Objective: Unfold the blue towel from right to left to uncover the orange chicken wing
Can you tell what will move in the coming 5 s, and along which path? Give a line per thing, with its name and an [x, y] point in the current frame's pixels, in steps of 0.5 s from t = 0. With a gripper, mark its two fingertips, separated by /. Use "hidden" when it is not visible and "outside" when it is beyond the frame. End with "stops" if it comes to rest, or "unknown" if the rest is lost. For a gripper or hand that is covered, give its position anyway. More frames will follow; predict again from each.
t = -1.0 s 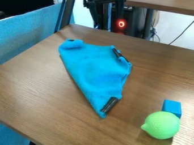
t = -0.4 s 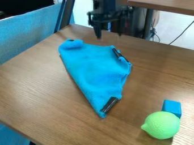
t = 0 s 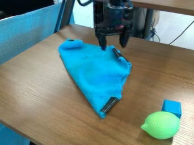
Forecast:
blue towel: [96, 71] [96, 71] [96, 71] [96, 71] [95, 71] [93, 70] [85, 69] [75, 76] [70, 78] [66, 78] [62, 79]
black robot gripper: [104, 50]/[123, 47] [109, 56]/[127, 54] [109, 54]/[121, 54] [104, 50]/[112, 49] [100, 45]/[103, 44] [66, 50]/[70, 49] [37, 51]/[41, 51] [21, 53]/[26, 53] [11, 55]/[17, 55] [3, 59]/[9, 58] [1, 59]/[8, 58]

